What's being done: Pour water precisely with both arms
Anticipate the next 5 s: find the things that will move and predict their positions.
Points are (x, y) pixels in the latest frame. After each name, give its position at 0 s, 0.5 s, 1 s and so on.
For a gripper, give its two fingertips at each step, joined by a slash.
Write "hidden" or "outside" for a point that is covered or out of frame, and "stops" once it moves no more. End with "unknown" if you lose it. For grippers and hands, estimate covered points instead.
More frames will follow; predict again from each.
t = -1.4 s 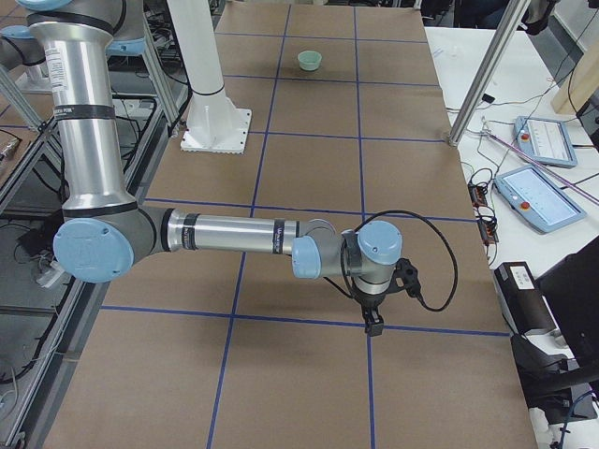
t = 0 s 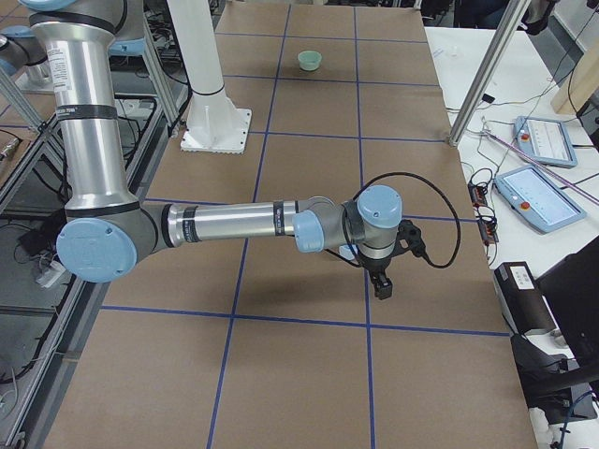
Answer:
pale green bowl: (310, 61) (310, 61) (310, 61) (311, 61) (311, 62) (318, 77) (328, 98) (338, 120) (337, 127) (335, 130) (333, 132)
robot's left gripper: (344, 1)/(339, 6) (334, 26)/(331, 31) (323, 43)/(319, 49) (319, 52)/(314, 58) (316, 58)/(315, 59) (318, 58)/(318, 58) (334, 79)/(334, 79) (341, 112)/(341, 112) (338, 123)/(338, 124) (340, 116)/(339, 123) (347, 75)/(343, 84)
robot's right gripper: (365, 264)/(379, 294) (365, 265)/(378, 294) (364, 265)/(378, 295) (364, 265)/(377, 295) (364, 265)/(377, 295) (364, 265)/(377, 295) (364, 265)/(377, 295) (364, 266)/(377, 295) (364, 266)/(377, 295) (364, 265)/(378, 294) (370, 238)/(379, 268)

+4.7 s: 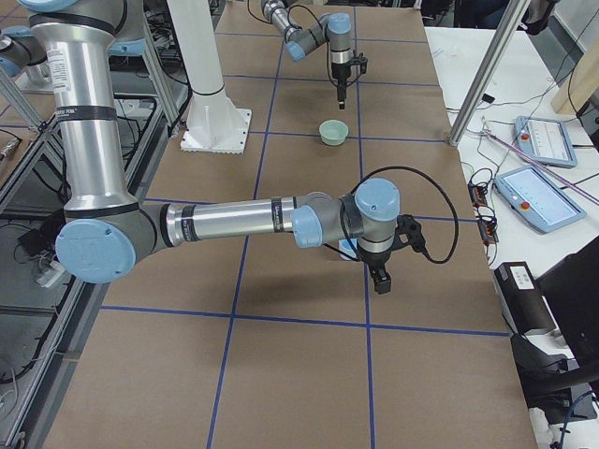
robot's left gripper: (344, 99)/(343, 109) (351, 51)/(346, 60) (358, 8)/(350, 16) outside outside stops
robot's right gripper: (367, 258)/(379, 288) (367, 219)/(373, 248) (359, 190)/(357, 215) (352, 186)/(345, 206) (347, 199)/(335, 216) (349, 216)/(336, 232) (351, 228)/(337, 244) (354, 234)/(340, 249) (360, 242)/(345, 258) (361, 249)/(347, 265) (368, 248)/(357, 261)

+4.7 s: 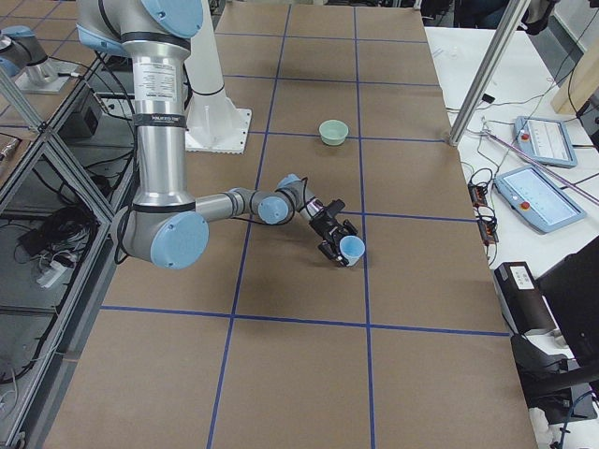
light blue cup: (351, 251) (360, 231) (368, 212) (369, 192) (357, 172) (345, 151) (337, 141) (332, 139) (327, 134) (323, 129) (321, 124)
robot's right gripper: (363, 252)/(351, 265) (374, 243)/(364, 256) (381, 220)/(376, 234) (373, 188)/(377, 201) (356, 161)/(367, 173) (338, 143)/(352, 151) (330, 139)/(346, 143) (326, 138)/(341, 143) (320, 131)/(335, 137) (317, 125)/(331, 132) (316, 122)/(330, 129)

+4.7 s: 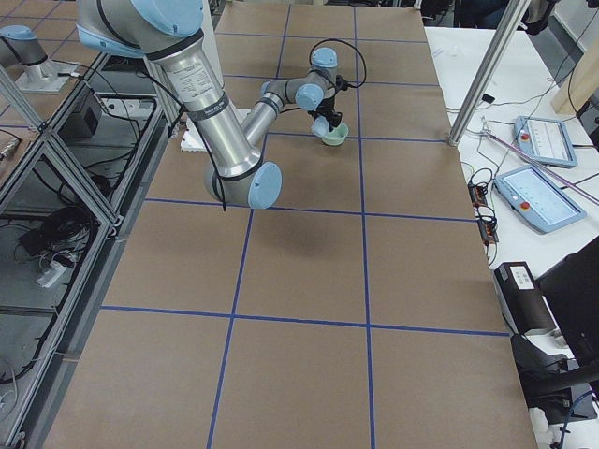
light blue cup: (321, 126) (320, 122) (320, 119) (319, 116) (320, 115) (322, 113) (323, 111) (327, 106) (332, 105) (341, 116) (348, 136)
robot's right gripper: (316, 124)/(330, 131) (316, 121)/(329, 128) (317, 120)/(330, 127) (316, 118)/(329, 125) (316, 117)/(329, 123) (320, 116)/(332, 121) (319, 116)/(331, 121) (320, 113)/(332, 117) (330, 106)/(343, 111) (342, 111)/(353, 119) (351, 128)/(360, 140)

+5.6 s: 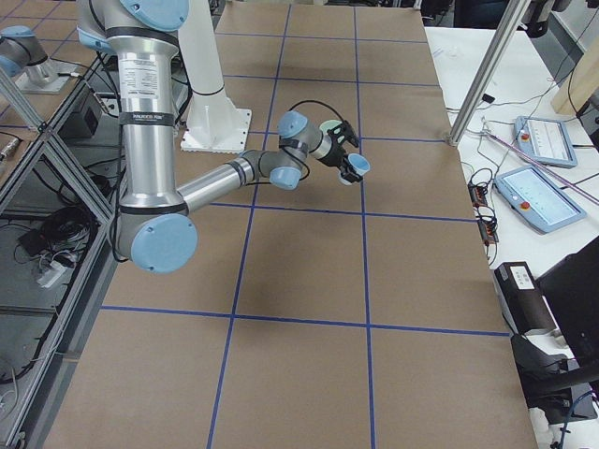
light blue cup: (354, 169) (349, 193) (344, 211) (339, 224) stops
robot's left gripper: outside outside outside outside outside outside outside outside outside/(348, 2) (354, 17)/(356, 23) (358, 37)/(359, 45)
robot's right gripper: (354, 172)/(360, 186) (355, 193)/(356, 209) (347, 209)/(346, 224) (345, 224)/(344, 239) (345, 220)/(344, 239) (346, 212)/(346, 231) (349, 204)/(350, 223) (363, 203)/(366, 224) (377, 210)/(383, 233) (384, 224)/(396, 247) (380, 240)/(396, 267)

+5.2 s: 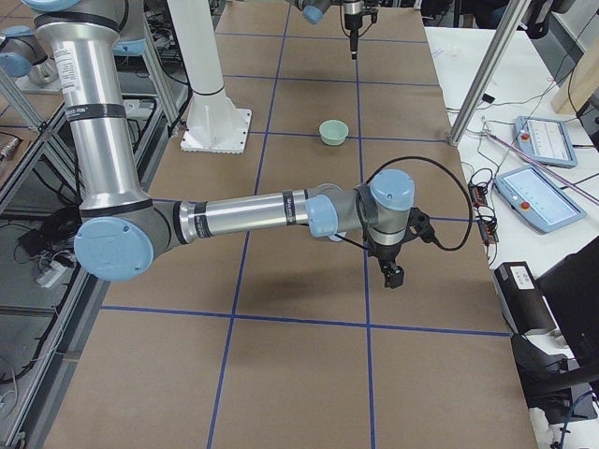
pale green bowl: (333, 132) (333, 132) (333, 132) (333, 132) (334, 131) (337, 126) (339, 108) (341, 78) (342, 56) stops
robot's left gripper: (356, 51)/(355, 59) (347, 82)/(348, 91) (342, 103)/(345, 112) (336, 114)/(339, 124) (333, 123)/(334, 127) (335, 123)/(335, 123) (343, 102)/(343, 103) (346, 70)/(346, 70) (345, 49)/(345, 49) stops
robot's right gripper: (373, 255)/(389, 283) (357, 287)/(370, 317) (353, 296)/(362, 327) (349, 300)/(358, 332) (345, 303)/(354, 335) stops

